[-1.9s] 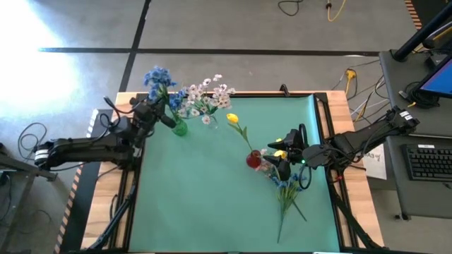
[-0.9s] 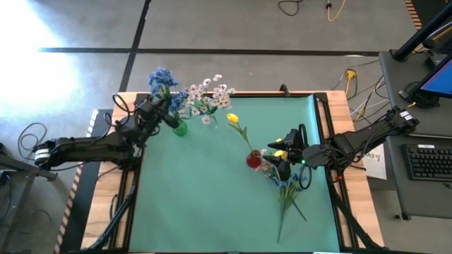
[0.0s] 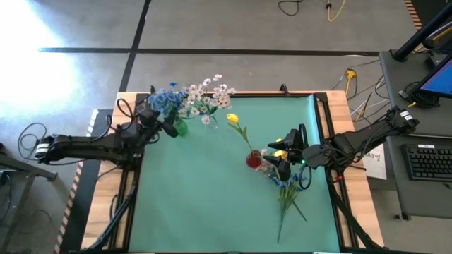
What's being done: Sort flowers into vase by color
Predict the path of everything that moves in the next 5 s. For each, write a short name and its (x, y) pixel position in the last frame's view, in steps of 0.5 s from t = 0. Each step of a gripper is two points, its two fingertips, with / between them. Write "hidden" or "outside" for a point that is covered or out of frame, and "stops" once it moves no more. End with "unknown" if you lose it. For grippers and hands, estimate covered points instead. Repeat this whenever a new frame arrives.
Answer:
robot's left gripper: (168, 103)/(176, 108) (164, 106)/(176, 113) (163, 114)/(173, 124) (154, 112)/(163, 122) (148, 107)/(158, 117) (147, 107)/(157, 118) (148, 108)/(158, 119) (149, 110)/(158, 120) (149, 110)/(158, 120) (152, 110)/(160, 120) (182, 122)/(183, 136)
robot's right gripper: (263, 156)/(267, 146) (263, 156)/(267, 146) (263, 156)/(267, 146) (263, 158)/(267, 149) (267, 170)/(272, 162) (271, 178)/(275, 172) (277, 176)/(279, 170) (278, 164)/(283, 157) (267, 169)/(274, 158) (275, 151)/(284, 141) (296, 148)/(308, 140)

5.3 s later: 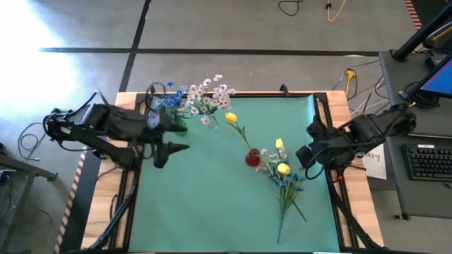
blue flower bunch: (287, 192) (287, 192) (287, 192) (287, 192) (287, 192) (287, 192) (287, 192) (289, 191) (292, 188) (295, 186) (283, 185)
robot's left gripper: (187, 131)/(189, 146) (191, 156)/(190, 172) (200, 167)/(199, 184) (206, 176)/(203, 193) (200, 174)/(198, 190) (187, 149)/(187, 166) (187, 149)/(187, 167) (189, 151)/(188, 169) (189, 152)/(188, 169) stops
robot's right gripper: (297, 155)/(309, 147) (296, 179)/(308, 173) (294, 205)/(305, 198) (295, 216)/(306, 206) (281, 219)/(294, 215) (278, 216)/(291, 214) (277, 214)/(289, 213) (283, 213)/(284, 213) (285, 212)/(286, 212) (298, 215)/(299, 215) (318, 228)/(319, 228)

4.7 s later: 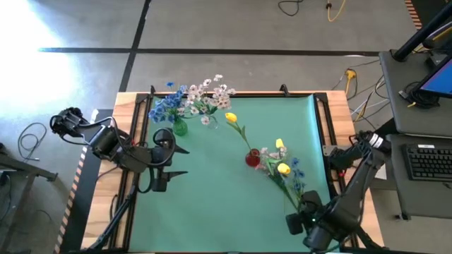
blue flower bunch: (297, 185) (274, 186) (251, 186) (229, 187) (213, 193) (204, 186) (197, 179) (152, 106) (141, 69) (147, 66) (149, 78)
robot's left gripper: (189, 154)/(187, 171) (191, 158)/(188, 175) (197, 168)/(191, 186) (219, 184)/(214, 202) (235, 182)/(231, 198) (234, 184)/(232, 191) (224, 181)/(224, 181) (182, 106)/(182, 106) (155, 66)/(155, 66) (161, 78)/(161, 78) (162, 91)/(162, 91)
robot's right gripper: (306, 219)/(307, 219) (317, 239)/(318, 239) (272, 248)/(272, 247) (243, 198)/(243, 198) (229, 190)/(229, 190) (224, 185)/(224, 183) (224, 189)/(226, 176) (229, 180)/(232, 165) (229, 173)/(233, 159) stops

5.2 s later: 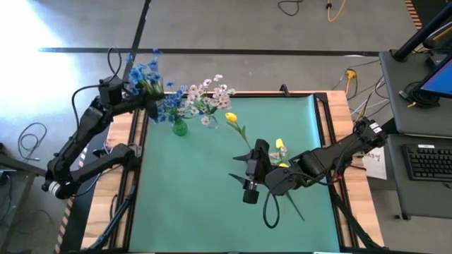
blue flower bunch: (149, 83) (153, 86) (157, 90) (160, 93) (161, 94) (162, 95) stops
robot's left gripper: (164, 94)/(164, 94) (166, 97)/(166, 97) (169, 99)/(169, 99) (170, 102)/(170, 102) (168, 100)/(170, 103) (165, 96)/(170, 104) (164, 95)/(171, 105) (160, 92)/(168, 102) (158, 95)/(166, 105) (154, 93)/(163, 103) (151, 100)/(159, 110)

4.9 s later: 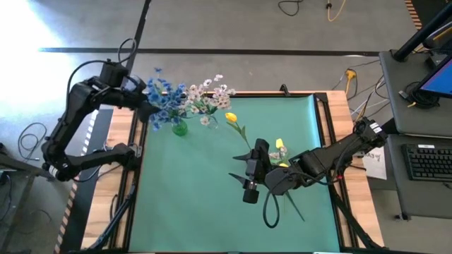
robot's left gripper: (152, 100)/(160, 110) (147, 92)/(155, 103) (145, 68)/(157, 79) (159, 78)/(168, 86) (157, 75)/(165, 84) (149, 81)/(154, 92) (155, 108)/(159, 119) (139, 109)/(149, 117) (150, 108)/(159, 115) (150, 104)/(159, 109) (156, 102)/(167, 108)

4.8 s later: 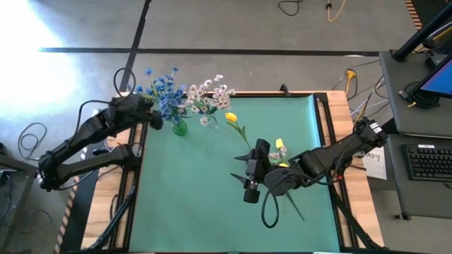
robot's left gripper: (154, 104)/(165, 110) (157, 102)/(167, 107) (157, 102)/(168, 107) (162, 105)/(165, 106) (164, 109)/(165, 110) (165, 110)/(167, 111) (159, 108)/(164, 111) (150, 110)/(158, 115) (154, 106)/(163, 109) (161, 101)/(169, 103) (164, 102)/(166, 103)

